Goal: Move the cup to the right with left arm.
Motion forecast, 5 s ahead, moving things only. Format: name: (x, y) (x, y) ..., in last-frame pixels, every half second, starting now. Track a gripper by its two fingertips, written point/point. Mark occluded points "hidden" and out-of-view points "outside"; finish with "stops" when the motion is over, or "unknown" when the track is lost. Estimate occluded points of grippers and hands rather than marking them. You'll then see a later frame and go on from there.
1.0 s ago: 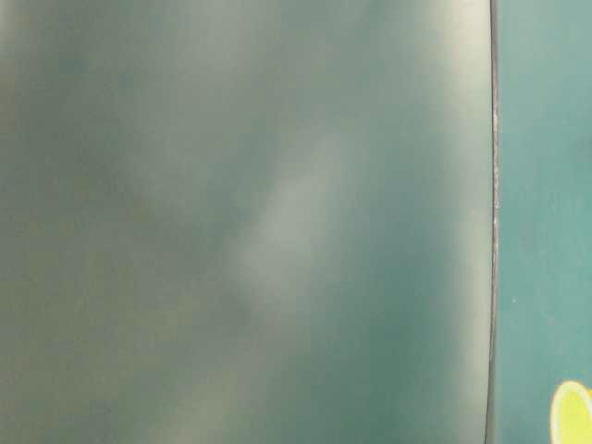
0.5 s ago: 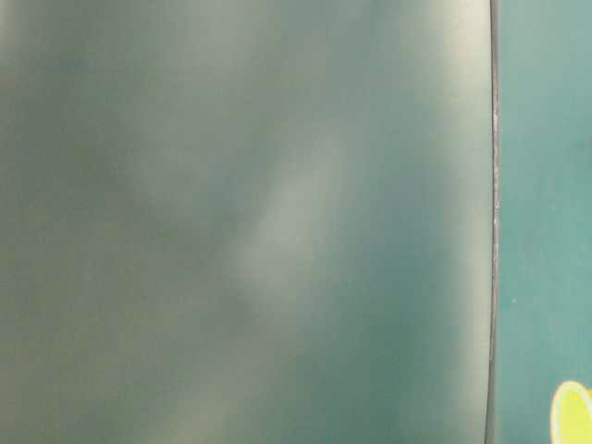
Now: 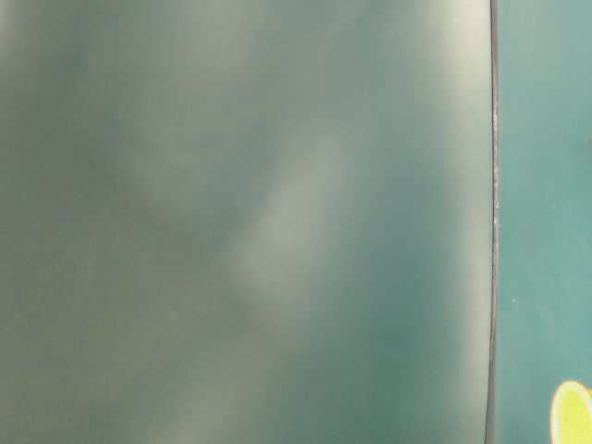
yellow plastic cup: (575, 416) (575, 416) (575, 416) (575, 416) (576, 415) (578, 409) (575, 394) (549, 355) (526, 255) (519, 124) hidden
black robot gripper: outside outside outside outside outside outside (590, 404)/(586, 386) (587, 347)/(552, 344) (560, 238)/(526, 253) (549, 95)/(518, 129) outside

